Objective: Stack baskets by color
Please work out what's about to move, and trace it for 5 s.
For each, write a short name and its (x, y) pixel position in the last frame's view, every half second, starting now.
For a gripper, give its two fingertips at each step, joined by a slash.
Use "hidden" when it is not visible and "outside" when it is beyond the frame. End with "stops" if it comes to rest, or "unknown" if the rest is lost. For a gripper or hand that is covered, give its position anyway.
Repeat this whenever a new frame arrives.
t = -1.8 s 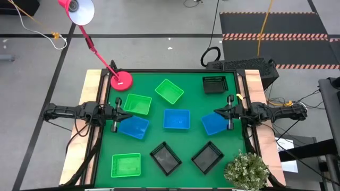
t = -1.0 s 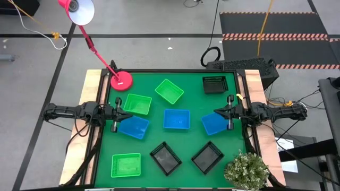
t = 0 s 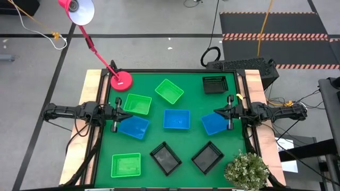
robot's left gripper: (133, 116)/(133, 117) (133, 116)/(133, 117) (133, 116)/(133, 117) (133, 116)/(133, 117) (133, 116)/(133, 117) (133, 116)/(133, 117) (133, 116)/(133, 117) (131, 115)/(131, 115) (127, 109)/(127, 109) (114, 93)/(114, 93) (117, 78)/(117, 78)
robot's right gripper: (214, 111)/(214, 111) (214, 111)/(214, 111) (215, 109)/(215, 109) (218, 103)/(218, 103) (227, 93)/(227, 93) (230, 87)/(230, 87) (223, 85)/(223, 85) (216, 87)/(216, 87) stops

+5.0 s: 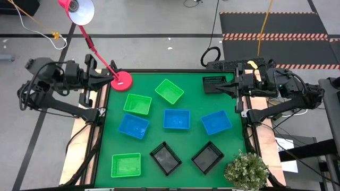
blue plastic basket: (216, 123) (216, 123) (216, 123) (216, 123) (216, 123) (216, 123) (216, 123) (216, 123) (214, 124) (208, 120) (200, 114)
robot's left gripper: (117, 78)/(117, 78) (136, 77)/(136, 77) (153, 80)/(153, 81) (157, 84)/(157, 85) (154, 96)/(154, 96) (154, 95)/(154, 95) (154, 95)/(154, 95) (154, 95)/(154, 95) (154, 95)/(154, 96) stops
robot's right gripper: (216, 87)/(216, 87) (216, 87)/(216, 87) (216, 88)/(216, 88) (220, 98)/(220, 98) (226, 108)/(226, 107) (226, 111)/(231, 108) (225, 121)/(231, 118) (223, 119)/(226, 117) (223, 117)/(224, 117) (220, 113)/(220, 113) (216, 107)/(216, 107)

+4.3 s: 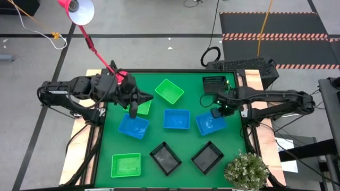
blue plastic basket: (211, 123) (203, 116) (195, 110) (186, 105) (177, 107) (175, 110) (176, 114) stops
robot's right gripper: (220, 116)/(221, 116) (218, 110)/(218, 110) (209, 106)/(209, 106) (198, 103)/(198, 103) (189, 104)/(189, 104) (188, 107)/(188, 107) (187, 112)/(187, 112) (188, 115)/(188, 115) stops

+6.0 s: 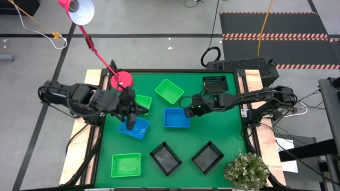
blue plastic basket: (133, 126) (133, 126) (133, 126) (133, 126) (133, 126) (136, 127) (139, 127) (143, 121) (147, 108) (155, 99) (165, 101)
robot's left gripper: (149, 112)/(149, 112) (135, 128)/(135, 128) (123, 126)/(126, 127) (117, 124)/(123, 125) (121, 125)/(124, 126) (124, 126)/(125, 126) (129, 125)/(129, 125) (133, 122)/(133, 122) (135, 110)/(135, 110) (143, 103)/(143, 103) (153, 105)/(153, 105)
robot's right gripper: (185, 114)/(188, 113) (188, 115)/(191, 114) (190, 123)/(193, 121) (191, 125)/(193, 124) (191, 125)/(193, 123) (190, 124)/(193, 123) (191, 124)/(193, 122) (191, 125)/(193, 122) (196, 126)/(198, 122) (202, 120)/(204, 116) (208, 118)/(209, 114)

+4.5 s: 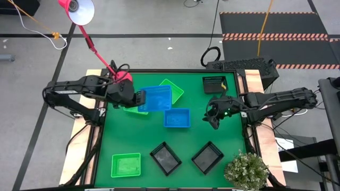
blue plastic basket: (155, 99) (165, 101) (172, 103) (177, 105) (177, 110) (178, 115) (178, 116) stops
robot's left gripper: (143, 103)/(143, 103) (153, 105)/(153, 105) (160, 105)/(160, 105) (164, 107)/(164, 107) (165, 111)/(165, 111) (166, 115)/(166, 115) (166, 116)/(166, 116) (164, 115)/(167, 115) (163, 115)/(165, 115) (167, 113)/(168, 114) (162, 127)/(163, 127)
robot's right gripper: (202, 120)/(204, 116) (208, 118)/(209, 114) (210, 118)/(212, 113) (213, 117)/(214, 113) (215, 116)/(216, 111) (215, 115)/(216, 111) (215, 116)/(216, 111) (215, 116)/(216, 111) (215, 115)/(216, 112) (217, 125)/(219, 122) (216, 141)/(219, 137)

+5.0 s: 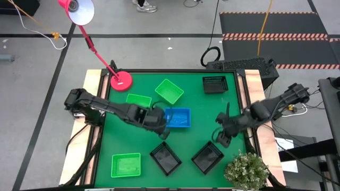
black plastic basket: (208, 158) (208, 158) (208, 158) (208, 158) (208, 158) (208, 160) (206, 151) (211, 135) (213, 112) (211, 96) (208, 77)
robot's left gripper: (162, 127)/(163, 127) (157, 137)/(158, 138) (156, 140)/(157, 141) (158, 141)/(159, 142) (158, 141)/(159, 142) (158, 141)/(159, 141) (156, 138)/(157, 139) (153, 132)/(154, 133) (155, 126)/(156, 127) (156, 122)/(157, 123) (157, 120)/(158, 121)
robot's right gripper: (216, 141)/(219, 137) (218, 149)/(222, 144) (217, 149)/(222, 142) (214, 151)/(219, 145) (213, 151)/(216, 148) (213, 151)/(213, 151) (213, 145)/(213, 145) (219, 130)/(219, 130) (223, 109)/(223, 109) (221, 96)/(221, 96) (215, 78)/(215, 78)

